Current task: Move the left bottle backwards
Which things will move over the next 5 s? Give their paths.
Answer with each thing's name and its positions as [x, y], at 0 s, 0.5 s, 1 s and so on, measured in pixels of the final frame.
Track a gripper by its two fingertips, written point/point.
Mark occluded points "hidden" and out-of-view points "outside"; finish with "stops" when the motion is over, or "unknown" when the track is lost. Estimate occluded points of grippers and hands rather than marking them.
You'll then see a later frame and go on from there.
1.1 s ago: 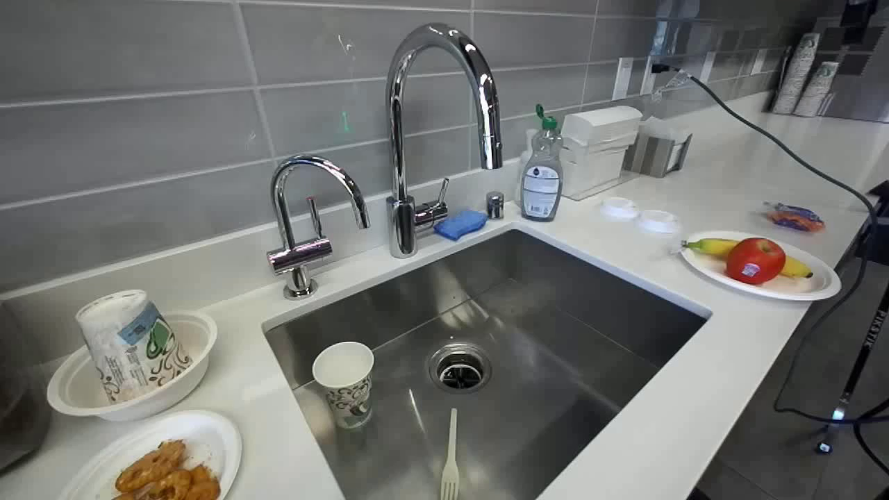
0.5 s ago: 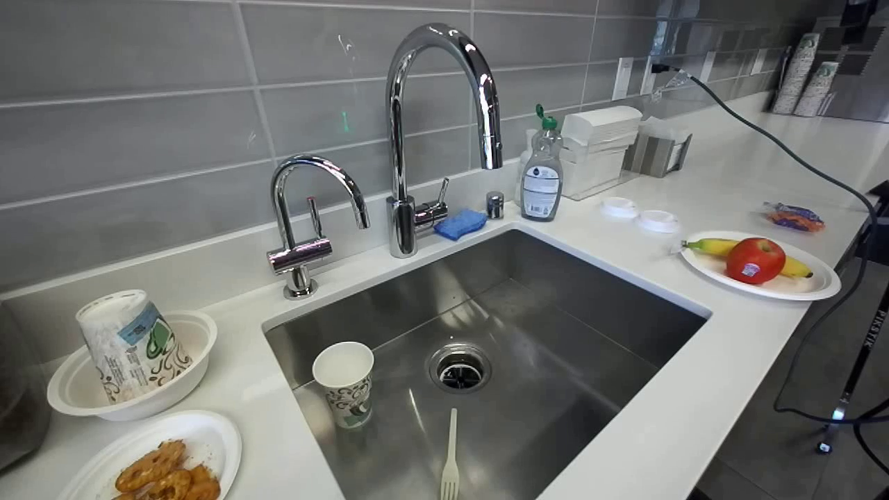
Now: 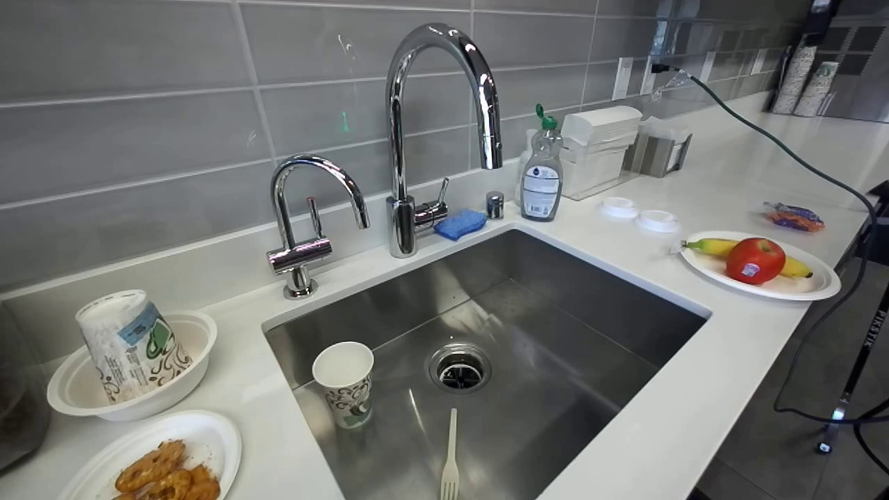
gripper: [814, 46]/[813, 35] [715, 70]/[713, 69] [660, 80]/[655, 86] [626, 87]/[616, 93] [597, 106]/[587, 109] [594, 109]/[583, 112] [573, 121]/[561, 130] [568, 120]/[556, 131] [561, 128]/[553, 136] [558, 123]/[549, 133] [551, 130]/[544, 136]

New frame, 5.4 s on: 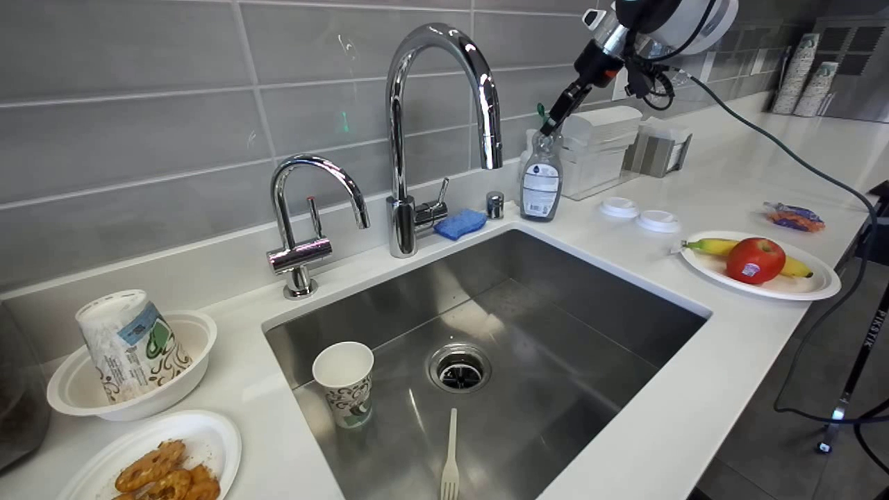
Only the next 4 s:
dish soap bottle with green cap: [542, 176] [535, 178] [533, 174] [525, 168] [524, 170] [519, 171] stops
gripper: [551, 129]/[545, 134] [544, 130]/[538, 134] [544, 126]/[536, 131] [536, 120]/[527, 125] [536, 123]/[525, 128] [530, 126]/[519, 132] [528, 113]/[507, 124] [559, 104]/[533, 116] [591, 100]/[564, 104]

